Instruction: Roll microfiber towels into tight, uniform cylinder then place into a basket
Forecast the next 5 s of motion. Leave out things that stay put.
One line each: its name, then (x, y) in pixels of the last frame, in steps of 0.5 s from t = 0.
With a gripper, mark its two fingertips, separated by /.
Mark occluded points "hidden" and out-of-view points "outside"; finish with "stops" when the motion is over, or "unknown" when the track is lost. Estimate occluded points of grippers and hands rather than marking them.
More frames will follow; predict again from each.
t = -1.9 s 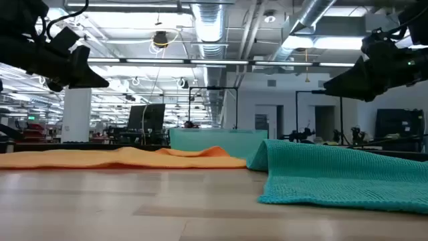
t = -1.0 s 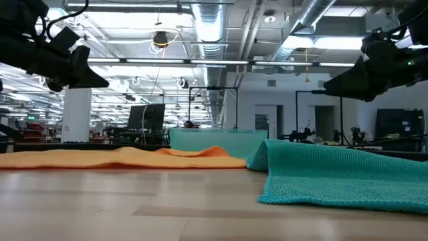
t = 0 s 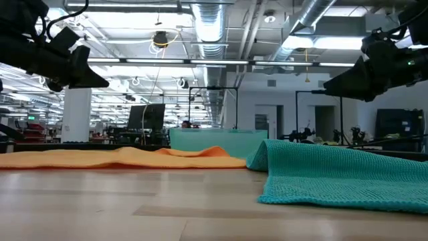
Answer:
robot's right gripper: (323, 86)/(324, 93) (323, 86)/(324, 93) (323, 86)/(324, 93) (322, 79)/(323, 87) (321, 63)/(321, 74) (323, 23)/(322, 37) (296, 32)/(298, 42) (266, 56)/(266, 63) (239, 67)/(234, 72) (221, 127)/(214, 123) (228, 167)/(222, 157)

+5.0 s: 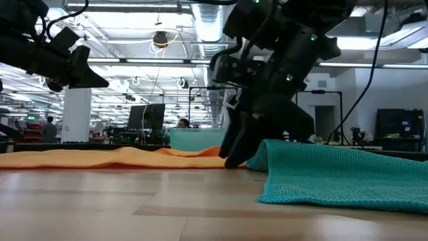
robot's left gripper: (108, 87)/(108, 86) (108, 87)/(108, 86) (108, 86)/(108, 86) (108, 86)/(108, 86) (110, 83)/(110, 83) (114, 81)/(116, 75) (117, 26)/(113, 16) (125, 19)/(124, 12) (139, 8)/(137, 2) (103, 32)/(97, 30) (46, 66)/(33, 66)
robot's right gripper: (228, 167)/(222, 157) (230, 167)/(228, 161) (230, 164)/(230, 163) (221, 150)/(221, 149) (228, 150)/(228, 150) (229, 151)/(228, 151) (232, 151)/(231, 151) (230, 146)/(230, 146) (233, 148)/(233, 147) stops

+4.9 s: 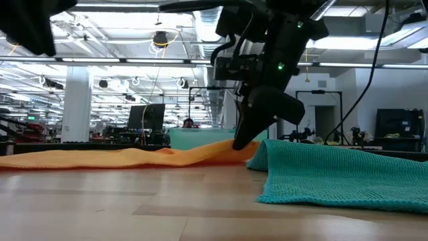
orange microfiber towel: (134, 156) (134, 156) (134, 156) (134, 156) (134, 156) (136, 156) (140, 153) (155, 119) (172, 76) (184, 67) (191, 82)
robot's left gripper: (52, 58)/(41, 57) (20, 101)/(4, 103) (10, 107)/outside (13, 137)/outside (7, 161)/outside (25, 160)/(17, 164) (50, 136)/(50, 137) (83, 37)/(83, 37) outside outside (147, 17)/(147, 17)
robot's right gripper: (236, 149)/(236, 149) (236, 149)/(236, 149) (236, 149)/(236, 149) (237, 149)/(236, 149) (236, 149)/(236, 149) (240, 151)/(240, 150) (256, 138)/(256, 137) (253, 86)/(253, 85) (262, 25)/(262, 25) (269, 17)/(269, 17) (267, 33)/(267, 32)

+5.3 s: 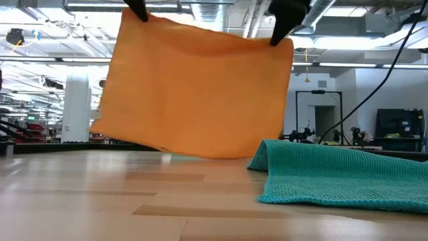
orange microfiber towel: (195, 90) (194, 93) (193, 104) (183, 117) (180, 124) (178, 130) (176, 137) (175, 138) (175, 133) (175, 135) (172, 143)
robot's left gripper: (145, 23)/(145, 23) (143, 34)/(143, 34) (121, 59)/(121, 59) (91, 87)/(91, 87) (113, 84)/(113, 84) (109, 102)/(109, 102) (123, 107)/(123, 107) (109, 109)/(109, 109) (95, 84)/(95, 84) (100, 99)/(100, 99) (102, 118)/(102, 118)
robot's right gripper: (272, 47)/(272, 47) (261, 41)/(261, 41) (263, 43)/(263, 43) (276, 87)/(276, 87) (267, 101)/(267, 100) (263, 112)/(263, 111) (266, 125)/(267, 125) (267, 122)/(267, 122) (258, 95)/(258, 95) (268, 120)/(268, 120) (267, 138)/(268, 138)

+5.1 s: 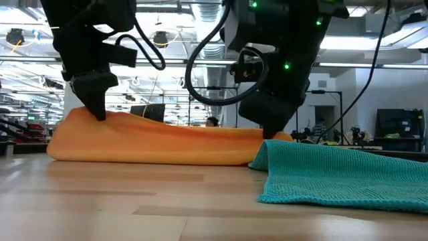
orange microfiber towel: (171, 144) (172, 145) (173, 148) (173, 151) (174, 155) (174, 155) (174, 155) (175, 155) (181, 155) (190, 155) (192, 155)
teal microfiber towel: (351, 175) (351, 175) (351, 175) (351, 175) (351, 175) (351, 175) (351, 175) (356, 176) (363, 171) (366, 161) (364, 161)
robot's left gripper: (101, 120)/(101, 120) (104, 118)/(105, 121) (102, 116)/(103, 121) (107, 117)/(108, 121) (130, 117)/(133, 120) (160, 117)/(164, 118) (165, 120)/(169, 119) (164, 122)/(167, 122) (160, 126)/(163, 126) stops
robot's right gripper: (266, 139)/(267, 138) (267, 139)/(267, 138) (265, 142)/(268, 138) (263, 143)/(270, 134) (287, 114)/(291, 104) (318, 98)/(322, 93) (342, 133)/(343, 133) (381, 174)/(377, 174) (365, 166)/(367, 161) (339, 146)/(346, 141) (335, 132)/(340, 130)

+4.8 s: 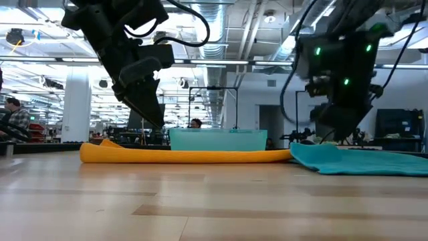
orange microfiber towel: (192, 155) (192, 155) (192, 155) (194, 155) (196, 155) (197, 155) (197, 155) (197, 155) (197, 155) (200, 156) (184, 160)
teal microfiber towel: (364, 161) (364, 161) (365, 160) (363, 154) (359, 148) (355, 146) stops
robot's left gripper: (160, 126)/(163, 126) (161, 125)/(164, 125) (162, 125)/(165, 125) (162, 125)/(165, 125) (162, 125)/(164, 125) (160, 127)/(162, 126) (160, 127)/(162, 126) (161, 126)/(163, 126) (169, 145)/(170, 147) (159, 172)/(159, 171) (168, 145)/(160, 133)
robot's right gripper: (341, 141)/(346, 136) (328, 132)/(330, 132) (351, 170)/(348, 168) (352, 152)/(357, 147) (336, 135)/(342, 129) (342, 126)/(347, 120) (308, 114)/(313, 109) (270, 117)/(270, 116) (278, 120)/(277, 119) (281, 121)/(280, 119) (284, 122)/(282, 120)

